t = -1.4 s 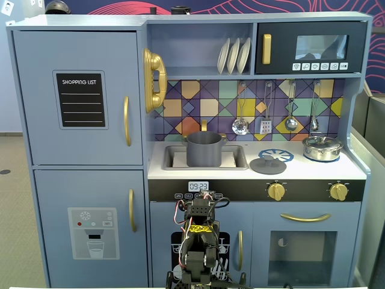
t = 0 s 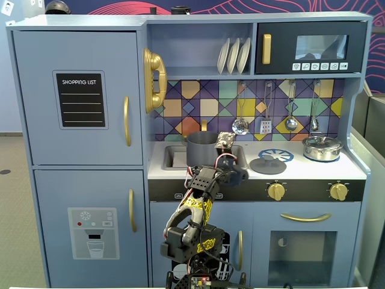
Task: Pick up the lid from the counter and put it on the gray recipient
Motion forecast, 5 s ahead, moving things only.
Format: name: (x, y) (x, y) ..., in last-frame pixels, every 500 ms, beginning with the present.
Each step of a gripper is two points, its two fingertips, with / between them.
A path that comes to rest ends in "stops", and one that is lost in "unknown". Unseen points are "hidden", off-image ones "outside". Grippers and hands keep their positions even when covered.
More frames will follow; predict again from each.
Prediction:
gray pot lid: (268, 165) (268, 165) (268, 165) (268, 165) (268, 165) (270, 166) (262, 146) (232, 128) (211, 130) (205, 133) (204, 135)
black robot gripper: (232, 173)/(246, 174) (243, 169)/(257, 170) (254, 164)/(267, 165) (262, 161)/(275, 163) (265, 160)/(276, 162) (267, 160)/(275, 162) (259, 140)/(265, 142) (229, 123)/(235, 125) (208, 125)/(215, 125) (202, 128)/(209, 128) (201, 130)/(207, 130)

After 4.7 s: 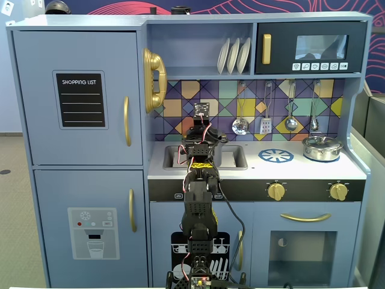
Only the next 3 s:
black robot gripper: (200, 128)/(207, 128) (201, 131)/(208, 131) (200, 132)/(211, 132) (200, 132)/(213, 133) (200, 146)/(212, 146) (198, 177)/(207, 177) (200, 200)/(205, 200)

